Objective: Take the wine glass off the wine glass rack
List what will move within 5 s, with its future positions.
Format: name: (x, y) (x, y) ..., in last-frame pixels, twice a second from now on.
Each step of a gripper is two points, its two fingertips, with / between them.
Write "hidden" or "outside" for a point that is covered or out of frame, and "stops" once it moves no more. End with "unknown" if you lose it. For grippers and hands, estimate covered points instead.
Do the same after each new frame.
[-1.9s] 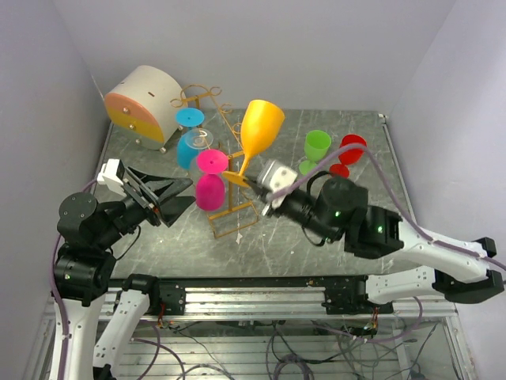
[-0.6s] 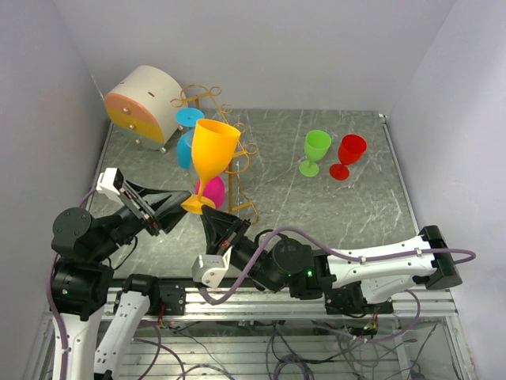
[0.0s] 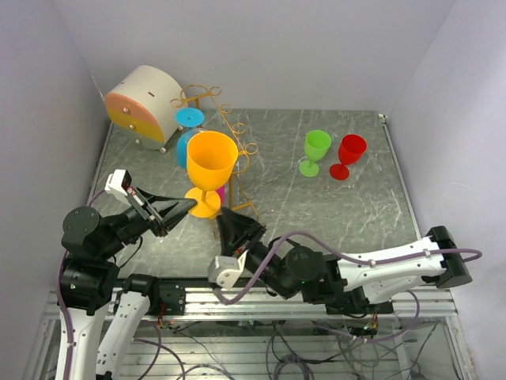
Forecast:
orange wine glass: (210, 169) (219, 179) (218, 195) (217, 201) (216, 199) (218, 192) (256, 153) (293, 118) (305, 107) (286, 130) (278, 150)
robot's left gripper: (195, 201)/(195, 201) (194, 200)/(194, 200) (185, 209)/(185, 209) (182, 213)/(182, 213) (181, 210)/(181, 210) (182, 206)/(182, 206) (176, 201)/(182, 199) (175, 200)/(181, 198) (165, 204)/(172, 201) (155, 209)/(163, 206) (156, 215)/(164, 212)
robot's right gripper: (216, 215)/(220, 209) (265, 204)/(277, 191) (281, 144)/(291, 139) (260, 178)/(267, 164) (244, 189)/(250, 176) (238, 183)/(239, 180) (272, 146)/(273, 145) (329, 115)/(330, 114) (318, 104)/(319, 104) (301, 127)/(302, 127) (292, 138)/(293, 138)

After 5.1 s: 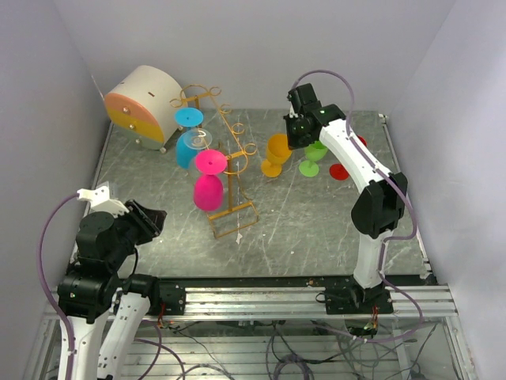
orange wine glass: (277, 154) (285, 152) (289, 156) stops
robot's left gripper: (156, 215)/(164, 212) (155, 215)/(164, 212) (155, 215)/(165, 211) (156, 214)/(169, 207) (181, 172)/(188, 164) (195, 164)/(199, 156) (199, 162)/(201, 158) (202, 162)/(202, 162) stops
robot's right gripper: (291, 148)/(292, 148) (299, 146)/(300, 146) (300, 150)/(304, 150) (297, 142)/(308, 143) (299, 159)/(308, 159) (301, 162)/(310, 162) stops

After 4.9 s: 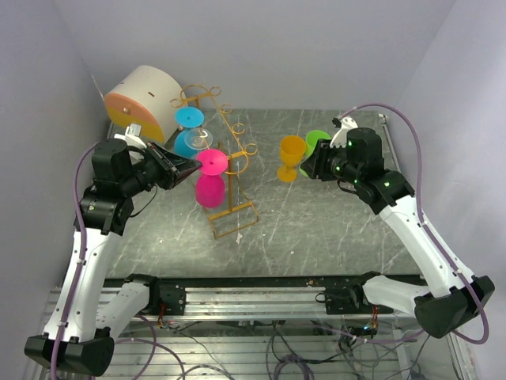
pink wine glass: (211, 179) (209, 179) (204, 180) (196, 179) (197, 183) (194, 185) (189, 186) (187, 187) (199, 180) (208, 179) (208, 182)
robot's left gripper: (200, 164)/(200, 164) (199, 164)/(199, 164) (196, 165)/(196, 165) (186, 167)/(186, 167) (187, 171)/(187, 171) (185, 172)/(185, 172) (177, 172)/(177, 172) (174, 179)/(174, 179) (176, 179)/(176, 179) (171, 190)/(171, 190) (165, 199)/(165, 199)
robot's right gripper: (302, 165)/(311, 165) (302, 166)/(310, 166) (303, 165)/(311, 165) (303, 166)/(312, 165) (303, 165)/(311, 165) (303, 166)/(311, 166) (303, 167)/(311, 166) (297, 169)/(305, 168) (280, 180)/(279, 172) (265, 189)/(259, 176) (264, 175)/(251, 161)

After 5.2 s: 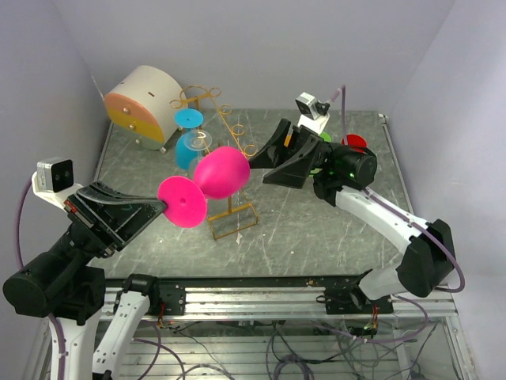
pink wine glass: (208, 183) (213, 183) (251, 151) (297, 127) (346, 142) (342, 167) (320, 180) (310, 183) (303, 183) (296, 183) (295, 183)
robot's left gripper: (165, 199)/(165, 199) (167, 197)/(167, 197) (175, 183)/(169, 187) (178, 177)/(180, 177) (166, 183)/(173, 179) (166, 185)/(173, 182) (166, 192)/(174, 188) (167, 196)/(175, 193) (166, 198)/(176, 193) (166, 199)/(176, 194) (168, 189)/(179, 182)
robot's right gripper: (262, 177)/(247, 164) (252, 187)/(240, 176) (255, 183)/(254, 181) (322, 125)/(322, 124) (344, 153)/(346, 153) (338, 175)/(339, 175) (311, 180)/(312, 180) (301, 183)/(303, 183) (295, 182)/(297, 182) (293, 177)/(299, 176) (305, 167)/(311, 166)

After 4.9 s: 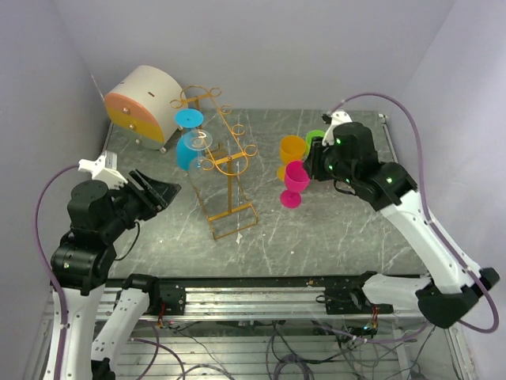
clear wine glass: (200, 158) (200, 158) (200, 158) (200, 158) (192, 156) (187, 156) (183, 159) (183, 162) (184, 166) (187, 166) (187, 162)
robot's left gripper: (167, 192)/(178, 185) (178, 162)/(187, 152) (184, 146)/(189, 139) (188, 139)/(189, 137) (188, 136)/(188, 136) (183, 136)/(183, 136) (180, 143)/(180, 143) (179, 144)/(179, 144) (178, 147)/(178, 147) (179, 148)/(179, 148) (177, 143)/(177, 143)
robot's right gripper: (303, 165)/(310, 164) (307, 178)/(314, 177) (309, 177)/(316, 176) (311, 176)/(318, 175) (313, 175)/(319, 174) (313, 173)/(320, 172) (312, 172)/(319, 172) (311, 174)/(318, 174) stops

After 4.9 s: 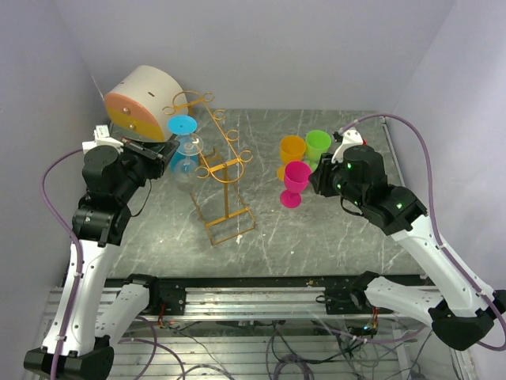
clear wine glass: (187, 162) (184, 159) (173, 157) (164, 160) (187, 163) (198, 168) (201, 170) (202, 172) (207, 172) (244, 184) (315, 109)
robot's left gripper: (177, 143)/(177, 143) (171, 135)/(171, 135) (165, 139)/(165, 139) (140, 155)/(140, 155) (162, 155)/(162, 155) (156, 166)/(156, 166) (153, 173)/(153, 173) (158, 169)/(158, 169) (153, 164)/(153, 164) (169, 164)/(164, 166) (158, 165)/(161, 164)
robot's right gripper: (310, 176)/(316, 176) (310, 177)/(316, 176) (305, 177)/(311, 176) (274, 181)/(278, 177) (260, 185)/(257, 175) (255, 173)/(244, 159) (258, 165)/(241, 154) (252, 169)/(234, 159) (245, 171)/(242, 169) (280, 194)/(278, 191) (325, 125)/(327, 124)

